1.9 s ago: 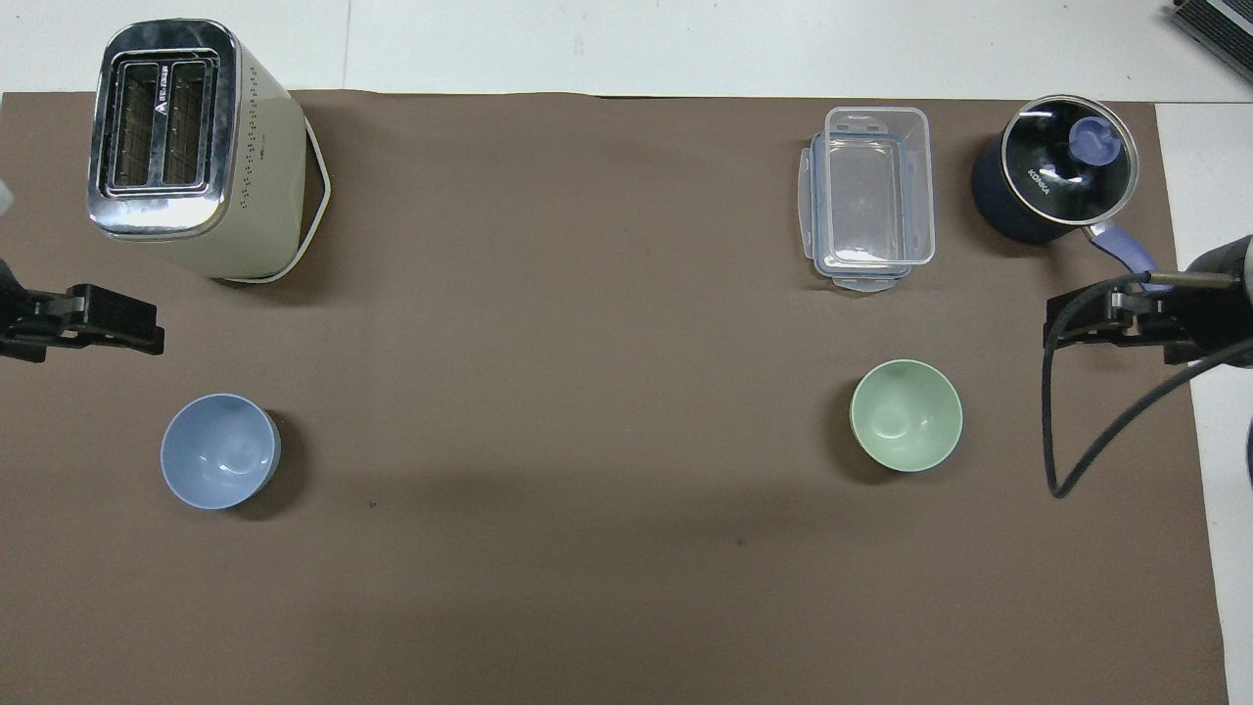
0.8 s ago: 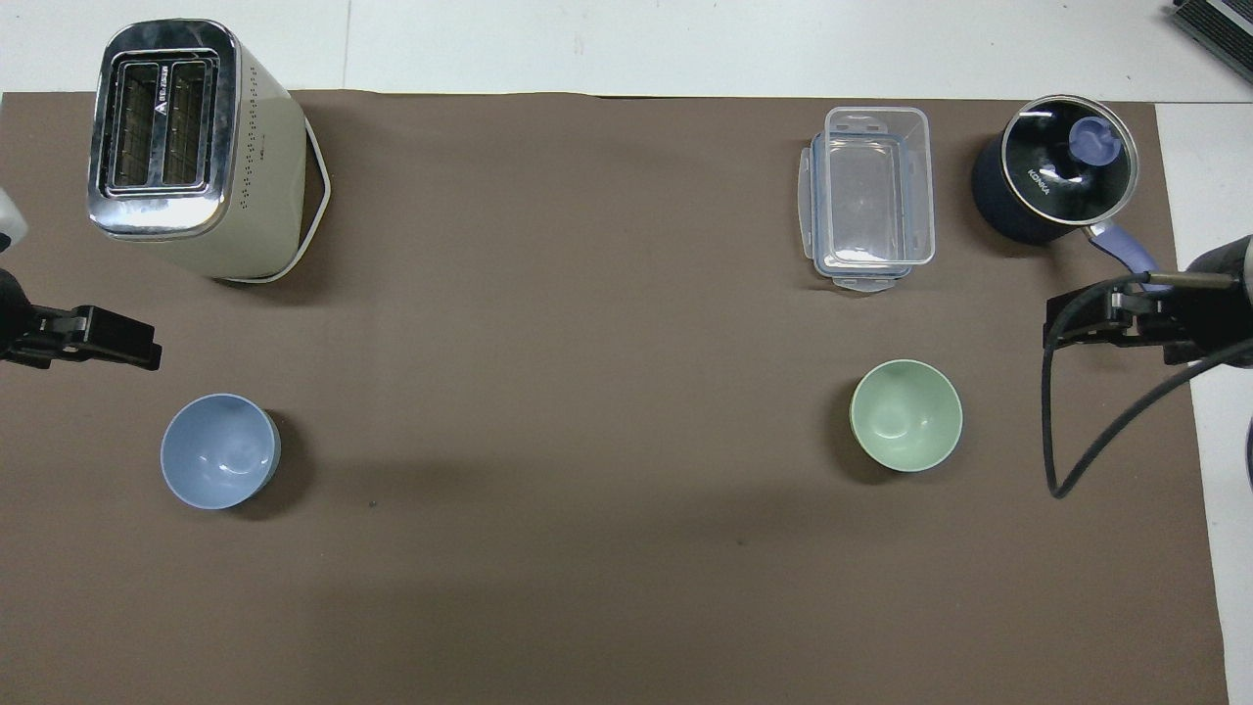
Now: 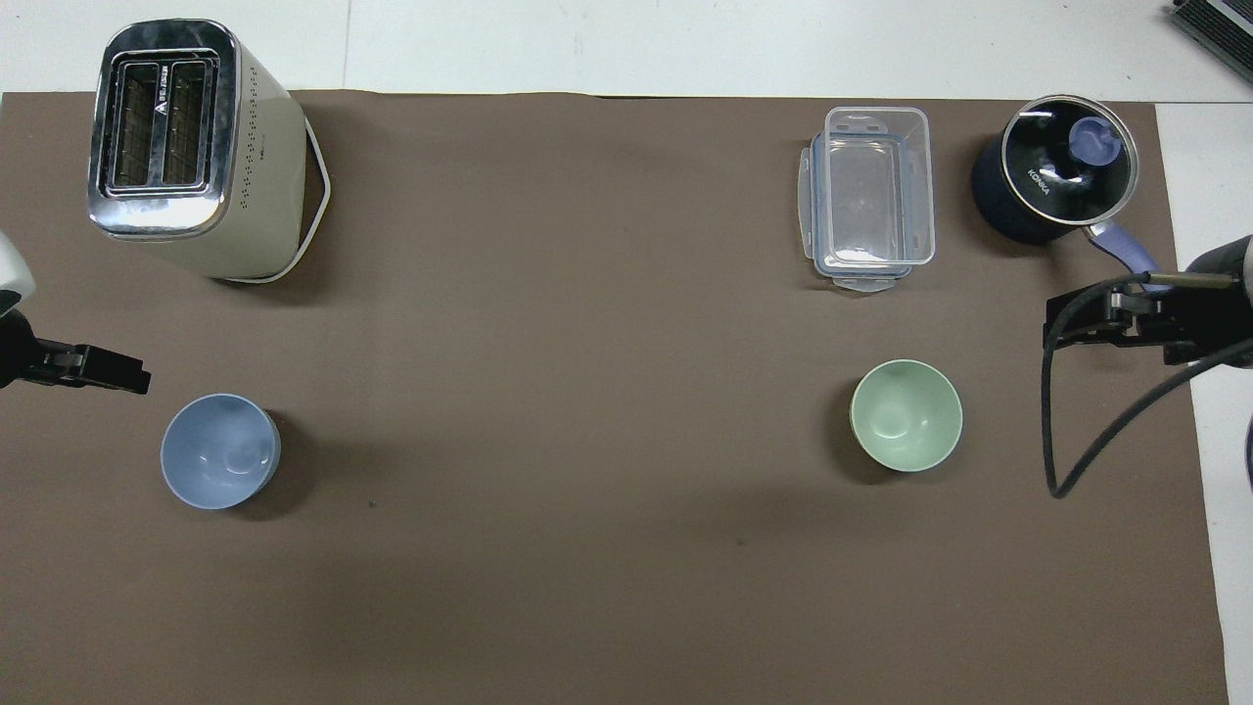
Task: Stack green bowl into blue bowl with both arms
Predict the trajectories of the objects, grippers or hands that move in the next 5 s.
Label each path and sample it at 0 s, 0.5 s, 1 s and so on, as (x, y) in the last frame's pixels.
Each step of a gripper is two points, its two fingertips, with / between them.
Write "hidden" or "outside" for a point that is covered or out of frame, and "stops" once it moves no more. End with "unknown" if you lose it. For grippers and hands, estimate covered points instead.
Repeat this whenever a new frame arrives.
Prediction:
blue bowl: (219, 450) (219, 450) (219, 450) (219, 450) (231, 460) (237, 463) (219, 451) (199, 432) (247, 426) (332, 427) (457, 451)
robot's left gripper: (143, 385)/(56, 378) (170, 416)/(92, 410) (198, 446)/(126, 440) (219, 461)/(154, 456) (205, 464)/(196, 463) (203, 462)/(197, 461) (187, 455)/(183, 454) (159, 436)/(154, 435) (191, 432)/(186, 432) (283, 429)/(278, 429) (421, 454)/(417, 453)

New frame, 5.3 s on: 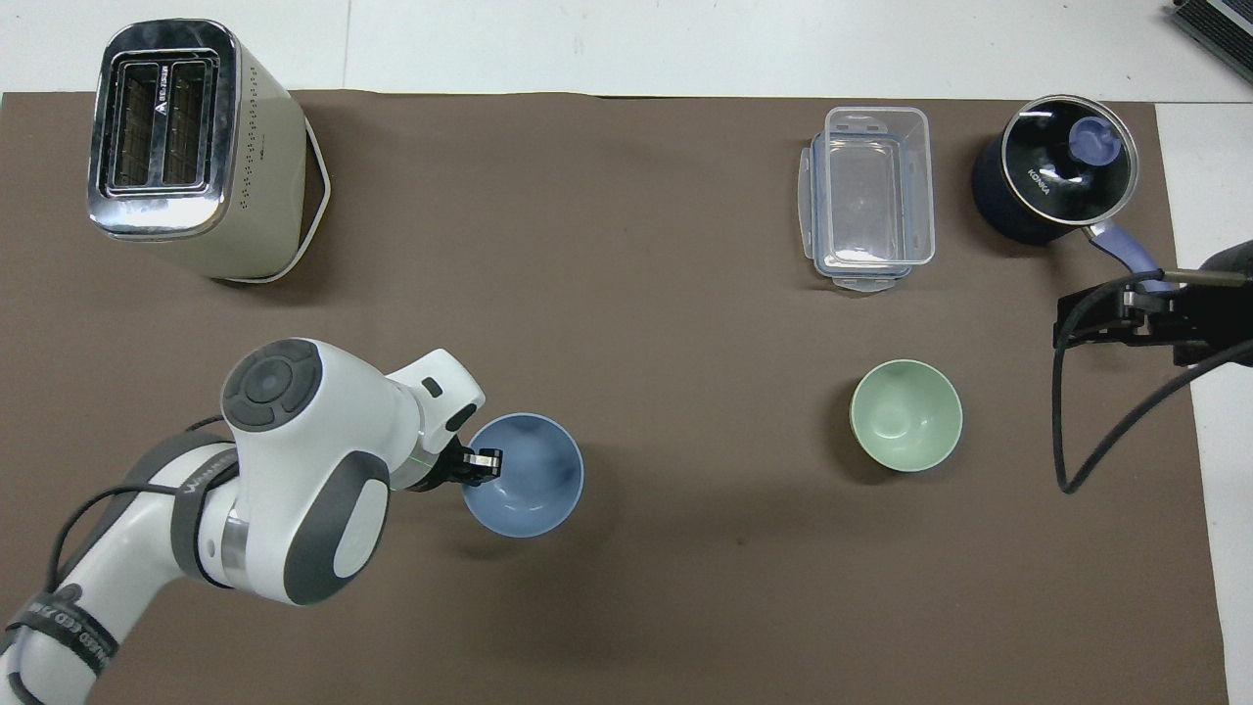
blue bowl: (523, 474) (555, 485) stops
robot's left gripper: (477, 475)/(472, 475) (517, 491)/(512, 491) (526, 484)/(499, 485) (508, 429)/(441, 438) (403, 367)/(327, 379) (283, 324)/(192, 332) (181, 323)/(77, 329) (154, 334)/(42, 340) stops
robot's right gripper: (1175, 353)/(1061, 338) (1175, 353)/(1060, 338) (1175, 353)/(1060, 338) (1175, 353)/(1061, 338) (1172, 348)/(1063, 337) (1123, 366)/(1027, 358) (1050, 389)/(969, 381) (1017, 406)/(942, 401) (998, 411)/(928, 405) (994, 413)/(927, 409) (983, 418)/(930, 414)

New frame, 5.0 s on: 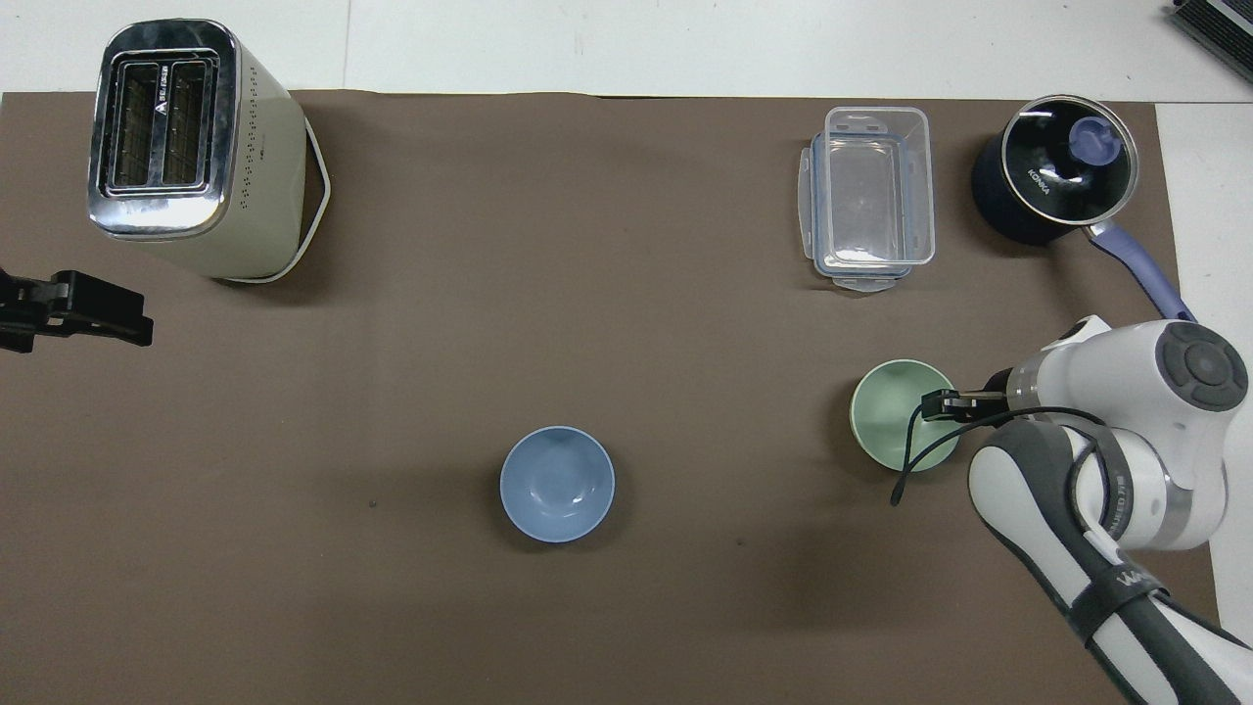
green bowl: (906, 415) (902, 413) (855, 413) (724, 440) (597, 479) (547, 490) (553, 482) stops
robot's right gripper: (983, 418)/(930, 414) (958, 412)/(951, 412) (914, 409)/(911, 409) (780, 439)/(777, 439) (650, 481)/(647, 481) (614, 484)/(610, 484) (615, 480)/(611, 480) (618, 482)/(615, 482) (621, 479)/(609, 479) (659, 441)/(613, 439) (844, 372)/(766, 352)

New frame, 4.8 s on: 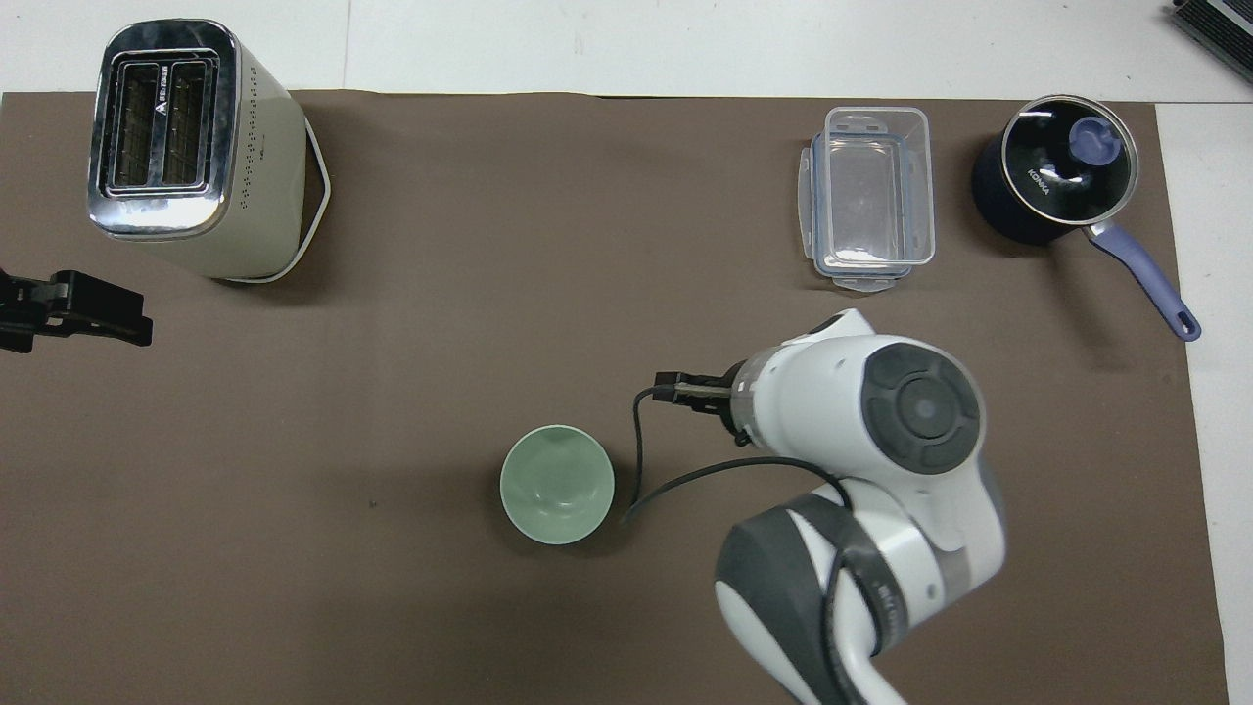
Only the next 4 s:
robot's right gripper: (756, 406)/(679, 392) (944, 348)/(865, 324) (1151, 342)/(1044, 310) (1213, 323)/(1092, 303) (1193, 338)/(1075, 320) (1180, 338)/(1066, 318) stops

